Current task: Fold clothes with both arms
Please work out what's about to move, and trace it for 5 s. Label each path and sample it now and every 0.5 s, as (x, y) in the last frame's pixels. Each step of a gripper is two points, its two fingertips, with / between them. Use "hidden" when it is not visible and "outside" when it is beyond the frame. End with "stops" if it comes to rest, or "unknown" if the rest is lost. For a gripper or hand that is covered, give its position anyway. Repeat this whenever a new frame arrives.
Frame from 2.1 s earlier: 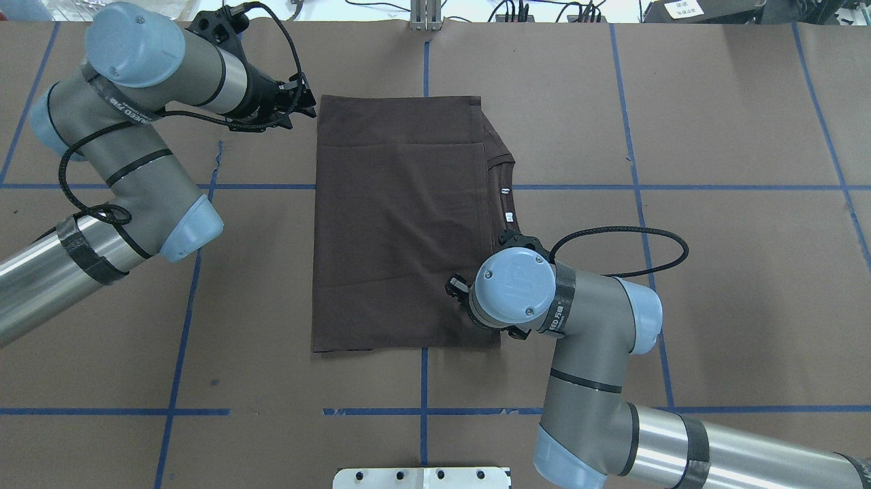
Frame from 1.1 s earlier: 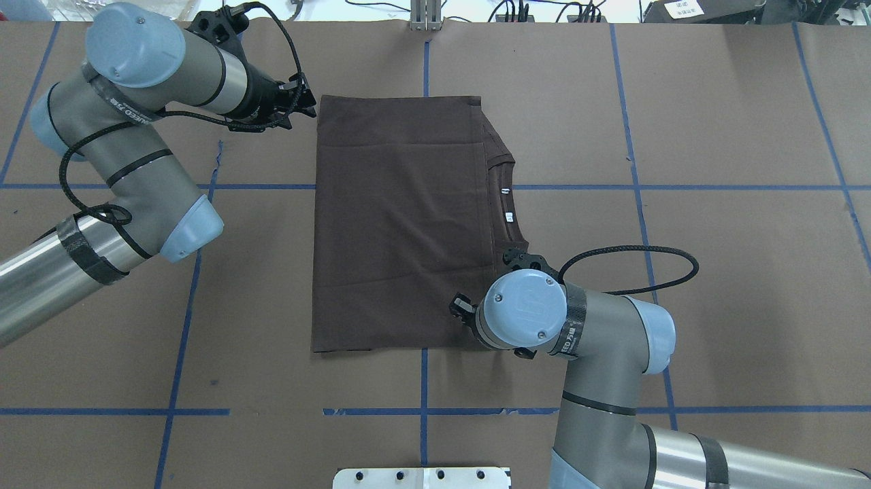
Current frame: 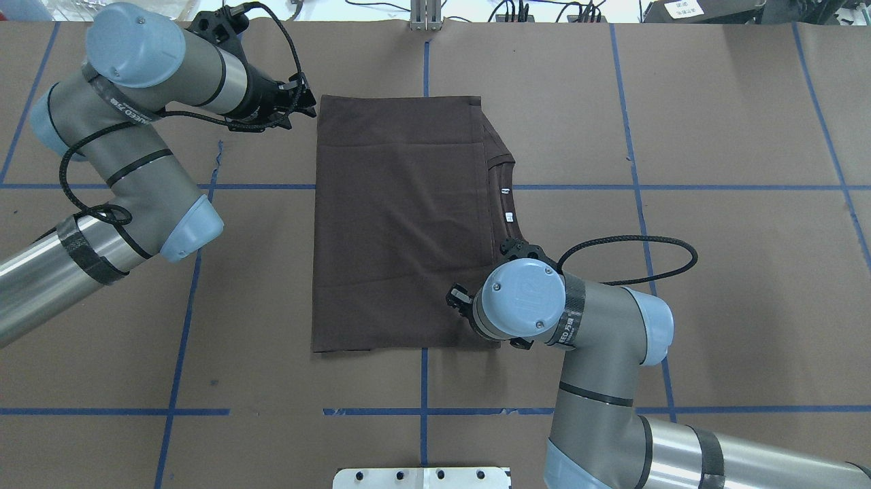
robot's left gripper: (290, 124)/(313, 112) (290, 123)/(313, 112) (289, 124)/(312, 113) (289, 124)/(313, 113) (289, 124)/(313, 113) (287, 126)/(311, 114) (287, 179)/(310, 165) (286, 268)/(310, 253) (302, 313)/(326, 299) (307, 338)/(332, 323) (301, 350)/(325, 335)
robot's right gripper: (467, 312)/(498, 332) (467, 309)/(499, 329) (470, 308)/(501, 328) (473, 311)/(500, 328) (484, 320)/(488, 322) (479, 318)/(481, 319) stops

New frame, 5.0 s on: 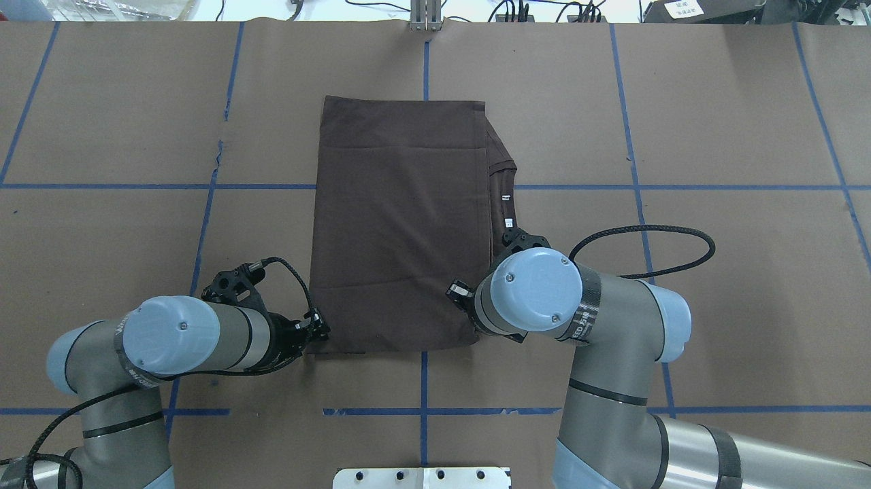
dark brown T-shirt: (406, 225) (406, 225) (408, 228) (412, 240) (423, 247) (432, 240) (433, 229) (429, 223) stops
robot's left gripper: (301, 349)/(325, 334) (305, 354)/(325, 342) (320, 348)/(321, 348) (320, 364)/(320, 364) (325, 340)/(326, 340) (334, 241)/(335, 241) (331, 178)/(332, 177) (296, 115)/(319, 103) (250, 115)/(293, 99) (103, 93)/(149, 98) outside
robot's right gripper: (475, 316)/(478, 318) (476, 316)/(478, 317) (478, 316)/(481, 318) (490, 336)/(493, 338) (505, 309)/(508, 312) (496, 229)/(499, 231) (480, 174)/(484, 178) (486, 99)/(515, 122) (517, 84)/(557, 112) (649, 83)/(694, 100) (765, 103)/(812, 109)

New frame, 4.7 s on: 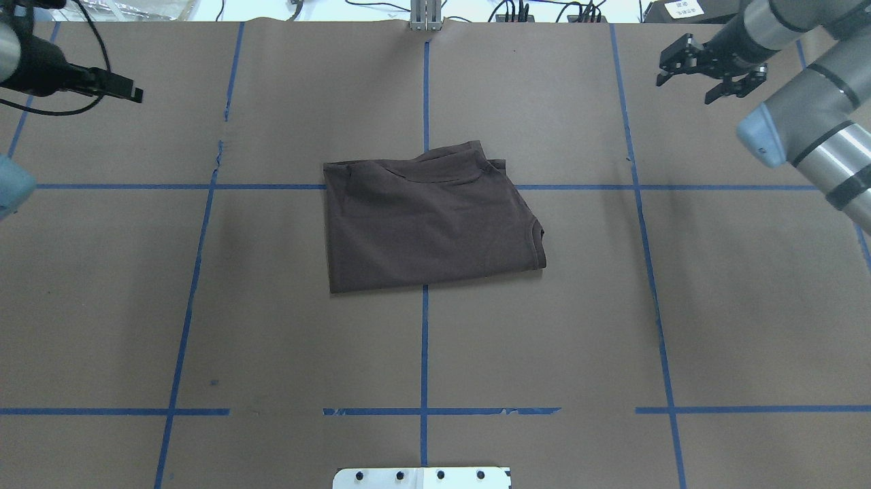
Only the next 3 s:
robot's left gripper: (36, 83)/(82, 95) outside outside outside outside outside outside
robot's right gripper: (696, 82)/(741, 95) (798, 120)/(845, 123) (830, 134)/outside (837, 148)/outside (837, 157)/outside (852, 159)/outside outside

